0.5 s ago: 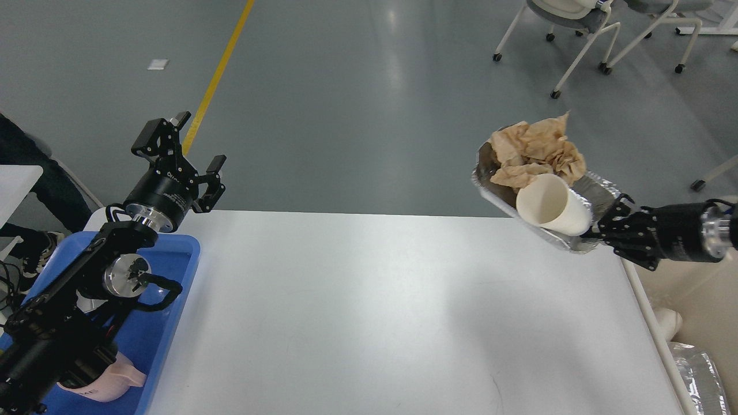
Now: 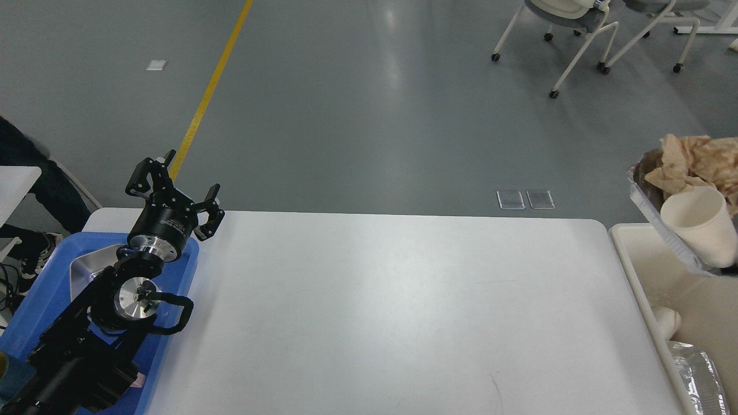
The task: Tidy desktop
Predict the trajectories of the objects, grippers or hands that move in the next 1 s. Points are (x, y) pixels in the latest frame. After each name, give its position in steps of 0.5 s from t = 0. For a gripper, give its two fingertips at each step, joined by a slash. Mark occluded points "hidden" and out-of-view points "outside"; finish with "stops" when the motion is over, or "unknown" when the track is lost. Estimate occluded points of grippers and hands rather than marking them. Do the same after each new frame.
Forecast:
aluminum foil tray: (693, 217) (695, 360) (694, 366)
crumpled brown paper: (700, 166) (677, 326) (700, 382)
robot's left gripper: (176, 157)/(215, 188) (175, 163)/(213, 193) (161, 177)/(200, 206)
robot's right gripper: (731, 266)/(736, 285) outside (595, 177)/(582, 221)

